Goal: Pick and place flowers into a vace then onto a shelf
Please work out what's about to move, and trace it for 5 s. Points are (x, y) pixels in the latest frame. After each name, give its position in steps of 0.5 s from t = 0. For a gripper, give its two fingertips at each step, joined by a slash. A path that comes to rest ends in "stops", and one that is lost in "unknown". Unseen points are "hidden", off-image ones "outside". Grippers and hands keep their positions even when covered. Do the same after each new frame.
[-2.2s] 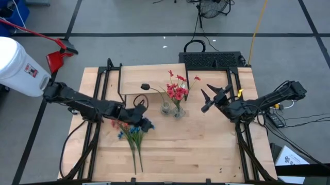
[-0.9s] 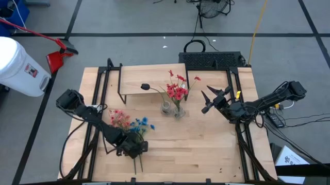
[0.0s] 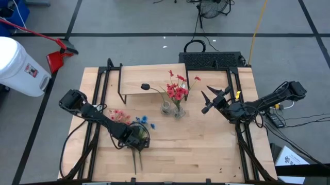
blue flower bunch: (141, 136) (145, 123) (141, 101) (137, 89) (145, 88) (152, 88) (160, 87) (161, 90) (161, 92) (161, 93) (162, 95)
pink flower bunch: (127, 134) (133, 128) (154, 115) stops
robot's left gripper: (139, 147)/(141, 147) (146, 134)/(146, 134) (147, 113)/(147, 113) (145, 98)/(145, 99) (155, 84)/(155, 84) (163, 89)/(163, 90) (162, 93)/(162, 94) (165, 96)/(166, 96) (163, 93)/(168, 97) (165, 93)/(170, 98) (160, 92)/(165, 96)

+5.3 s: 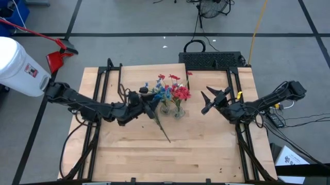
pink flower bunch: (156, 114) (156, 114) (156, 114) (156, 114) (156, 114) (156, 114) (149, 122) (148, 136) (150, 141) stops
robot's left gripper: (158, 93)/(161, 97) (140, 80)/(144, 83) (125, 73)/(128, 76) (124, 78)/(126, 81) stops
robot's right gripper: (201, 91)/(206, 87) (192, 107)/(195, 101) (171, 122)/(174, 117) (161, 129)/(164, 125) (162, 131)/(165, 126) (164, 134)/(166, 130) (169, 138)/(170, 138) (188, 152)/(188, 152) (179, 146)/(180, 144) (167, 141)/(167, 135) (165, 148)/(164, 142)

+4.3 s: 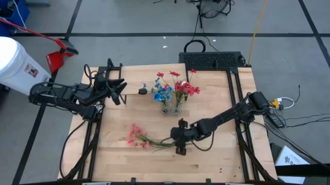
pink flower bunch: (149, 140) (149, 140) (149, 140) (147, 128) (145, 116) (143, 104) (154, 82) (163, 69) (164, 69) (162, 67) (160, 69)
robot's right gripper: (173, 142)/(173, 137) (166, 146)/(166, 140) (167, 152)/(167, 146) (168, 148)/(168, 148) (162, 137)/(162, 137) (158, 119)/(158, 119) (157, 105)/(157, 105) (166, 92)/(166, 92) (162, 93)/(162, 93) (161, 90)/(161, 90) (160, 92)/(160, 92)

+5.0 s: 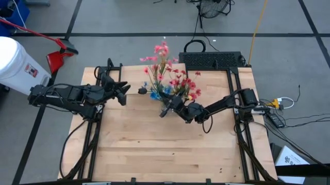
pink flower bunch: (160, 69) (162, 78) (163, 87) (161, 87) (163, 98) (163, 100) (155, 101) (141, 101) stops
robot's right gripper: (160, 92)/(160, 92) (158, 95)/(159, 93) (157, 98)/(162, 92) (156, 102)/(160, 96) (158, 105)/(163, 100) (161, 103)/(166, 98) (158, 109)/(161, 104) (161, 100)/(165, 96) (162, 93)/(168, 89) (161, 91)/(167, 87) (160, 87)/(166, 83)

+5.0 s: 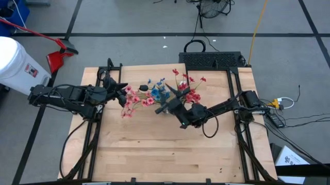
robot's left gripper: (128, 84)/(131, 87) (128, 84)/(132, 88) (128, 85)/(131, 88) (128, 85)/(131, 88) (125, 91)/(128, 94) (124, 93)/(127, 96) (124, 97)/(128, 99) (124, 96)/(127, 98) stops
robot's right gripper: (160, 87)/(166, 83) (164, 80)/(170, 76) (168, 73)/(175, 68) (181, 82)/(188, 77) (187, 107)/(193, 104) (189, 112)/(194, 108) (180, 112)/(184, 108) (178, 111)/(182, 106) (176, 109)/(181, 101) (172, 109)/(177, 102) (172, 103)/(176, 98)

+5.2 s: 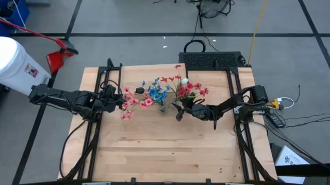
glass vase with red flowers: (181, 95) (182, 93) (184, 92) (186, 86) (187, 73) (185, 61) (179, 62) (178, 61) (177, 64) stops
robot's left gripper: (123, 95)/(127, 97) (123, 95)/(127, 97) (123, 95)/(127, 97) (123, 95)/(127, 97) (123, 95)/(127, 97) (123, 95)/(127, 97) (124, 97)/(127, 98) (124, 98)/(128, 99) (122, 97)/(127, 100) (131, 103)/(137, 108) (143, 114)/(149, 117)
robot's right gripper: (172, 102)/(175, 99) (172, 102)/(175, 98) (179, 95)/(182, 91) (184, 87)/(188, 83) (185, 71)/(189, 68) (182, 69)/(186, 65) (180, 71)/(184, 67) (178, 72)/(185, 66) (182, 69)/(189, 63) (194, 64)/(200, 58) (196, 67)/(202, 61)

